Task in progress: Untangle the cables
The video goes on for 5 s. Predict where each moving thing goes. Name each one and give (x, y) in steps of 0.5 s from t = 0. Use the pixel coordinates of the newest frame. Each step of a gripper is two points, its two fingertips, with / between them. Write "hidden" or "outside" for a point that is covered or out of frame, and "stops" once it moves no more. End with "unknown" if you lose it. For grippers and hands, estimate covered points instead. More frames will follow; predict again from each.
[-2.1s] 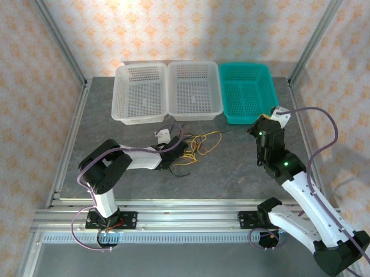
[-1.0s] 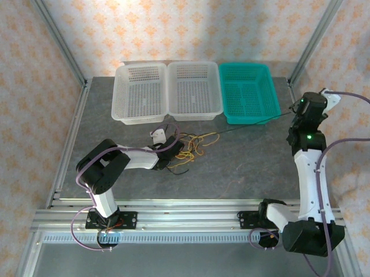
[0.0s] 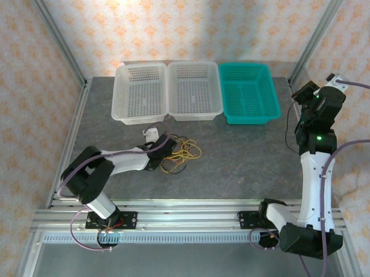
thin black cable: (289, 125) (270, 120) (250, 114) (248, 112) (245, 110) (240, 113) (235, 115) (218, 108) (199, 98) (179, 88) (146, 81)
robot's left gripper: (144, 148)/(164, 144) (151, 131)/(172, 130) (188, 113)/(205, 120) (223, 119)/(237, 130) (237, 123)/(244, 129) (241, 126)/(242, 127) (227, 122)/(227, 122) (221, 110)/(221, 110) (216, 103)/(216, 103) (186, 82)/(186, 82) (145, 64)/(145, 64)
robot's right gripper: (312, 83)/(312, 83) (293, 81)/(293, 81) (265, 83)/(265, 83) (261, 83)/(261, 83) (261, 83)/(261, 83) (262, 84)/(262, 84) (276, 96)/(276, 96) (242, 116)/(242, 116) (228, 113)/(233, 116) (230, 104)/(240, 108) (193, 116)/(204, 116)

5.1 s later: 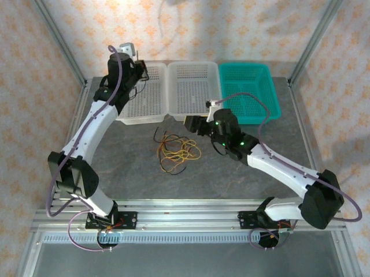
thin black cable: (139, 80) (138, 83) (142, 88) (143, 91) (144, 95) stops
short yellow cable: (174, 160) (174, 160) (174, 160) (174, 160) (174, 160) (174, 160) (174, 160) (174, 160) (174, 160) (175, 157) (178, 151)
robot's left gripper: (141, 63)/(141, 63) (139, 65)/(139, 65) (143, 67)/(143, 67) (145, 95)/(154, 95) (146, 99)/(157, 98) (149, 131)/(160, 129) (153, 150)/(162, 148) (160, 158)/(169, 155) (163, 156)/(172, 153) (162, 156)/(171, 154) (158, 151)/(173, 145)
robot's right gripper: (187, 117)/(198, 117) (187, 117)/(198, 116) (192, 118)/(203, 118) (193, 119)/(205, 119) (197, 121)/(210, 121) (189, 131)/(202, 129) (181, 136)/(189, 135) (184, 147)/(190, 144) (181, 151)/(186, 147) (181, 152)/(183, 150) (184, 147)/(184, 147)

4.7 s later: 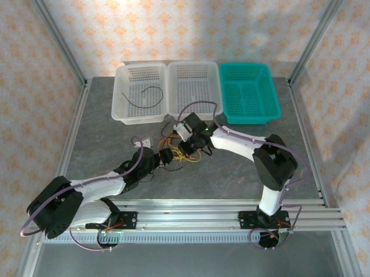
short yellow cable: (176, 154) (180, 149) (183, 146) (185, 145) (186, 143) (187, 142) (190, 137) (192, 131) (196, 109) (199, 87) (197, 83)
black cable: (173, 147) (175, 148) (177, 147) (179, 143) stops
robot's left gripper: (159, 155)/(171, 151) (160, 149)/(175, 143) (160, 150)/(176, 144) (160, 151)/(175, 145) (156, 149)/(170, 143) (163, 145)/(178, 143) (154, 138)/(172, 135) (152, 141)/(170, 137) (151, 125)/(168, 121) (153, 111)/(170, 105) (158, 93)/(176, 87)
robot's right gripper: (182, 150)/(182, 150) (185, 147)/(185, 147) (188, 145)/(188, 145) (196, 143)/(196, 143) (198, 149)/(198, 149) (200, 149)/(200, 149) (201, 144)/(201, 144) (206, 139)/(206, 139) (210, 120)/(210, 120) (211, 99)/(211, 99) (204, 87)/(204, 87)

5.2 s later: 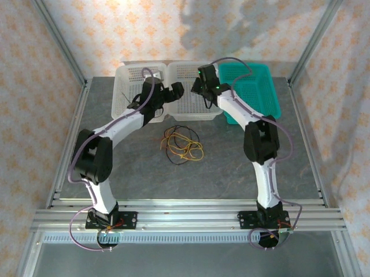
short yellow cable: (194, 85) (190, 91) stops
long yellow cable: (184, 147) (184, 147) (184, 147) (185, 147) (186, 147) (185, 147) (185, 147) (185, 147) (185, 147) (187, 143) (192, 141)
orange cable: (172, 144) (172, 144) (172, 144) (173, 144) (174, 144) (175, 144) (175, 144) (175, 144) (175, 144) (180, 144) (187, 147)
robot's left gripper: (162, 91)/(179, 86) (163, 93)/(180, 88) (158, 101)/(176, 97) (158, 128)/(177, 127) (167, 147)/(185, 147) (169, 151)/(185, 148) (167, 148)/(183, 145) (166, 149)/(182, 145) (161, 146)/(178, 142) (159, 141)/(177, 139) (160, 138)/(179, 136)
robot's right gripper: (199, 86)/(199, 86) (192, 91)/(196, 92) (193, 90)/(200, 91) (196, 117)/(203, 117) (207, 145)/(212, 145) (201, 150)/(206, 150) (199, 150)/(204, 150) (201, 153)/(205, 152) (202, 152)/(203, 152) (208, 146)/(208, 146) (211, 141)/(211, 141)

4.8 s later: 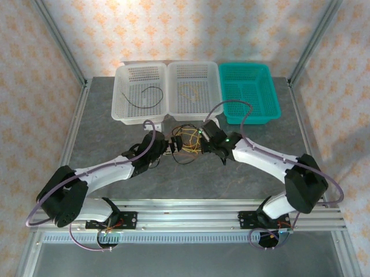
long yellow cable: (190, 141) (195, 140) (198, 139) (201, 136) (199, 141) (197, 144) stops
black cable: (186, 143) (191, 145) (195, 146) (200, 145) (201, 147) (200, 150) (195, 151) (196, 152) (199, 152) (201, 154) (202, 155)
orange cable: (184, 146) (190, 149) (194, 150) (198, 149) (199, 152) (197, 154) (192, 154) (192, 155) (194, 157) stops
robot's left gripper: (160, 140)/(179, 138) (159, 140)/(178, 138) (159, 145)/(178, 143) (156, 146)/(174, 143) (165, 139)/(183, 140) (169, 141)/(186, 143) (162, 141)/(180, 141) (161, 142)/(180, 142) (166, 133)/(184, 137) (181, 128)/(195, 136) (185, 129)/(194, 134)
robot's right gripper: (209, 141)/(209, 141) (213, 140)/(213, 140) (215, 136)/(215, 136) (219, 129)/(219, 129) (216, 136)/(216, 136) (213, 138)/(213, 138) (216, 138)/(216, 138) (218, 133)/(218, 133) (214, 135)/(214, 135) stops

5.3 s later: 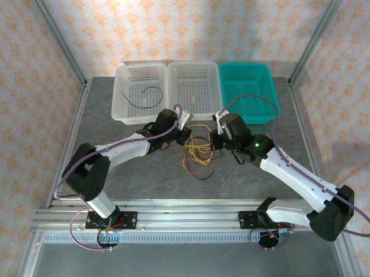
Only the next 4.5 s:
long yellow cable: (198, 146) (195, 143) (194, 139) (196, 140) (199, 138) (200, 135) (201, 133) (201, 133) (201, 132) (203, 128)
black cable: (203, 156) (200, 154) (195, 150) (200, 152) (202, 151) (202, 149) (202, 149) (203, 149) (203, 148) (203, 145)
orange cable: (193, 160) (190, 161) (188, 157) (189, 159) (191, 156) (192, 153) (192, 152) (193, 153) (196, 152) (198, 146)
robot's left gripper: (190, 130)/(190, 131) (184, 126)/(184, 126) (182, 123)/(182, 123) (189, 124)/(189, 124) (193, 121)/(193, 121) (196, 119)/(196, 119) (196, 119)/(196, 119) (198, 118)/(198, 118) (197, 117)/(198, 117) (175, 125)/(186, 129)
robot's right gripper: (212, 134)/(212, 134) (224, 123)/(241, 124) (208, 137)/(216, 138) (193, 134)/(199, 132) (191, 132)/(195, 130) (196, 124)/(201, 122) (195, 124)/(200, 121) (195, 122)/(200, 119) (196, 121)/(196, 121) (206, 114)/(206, 114)

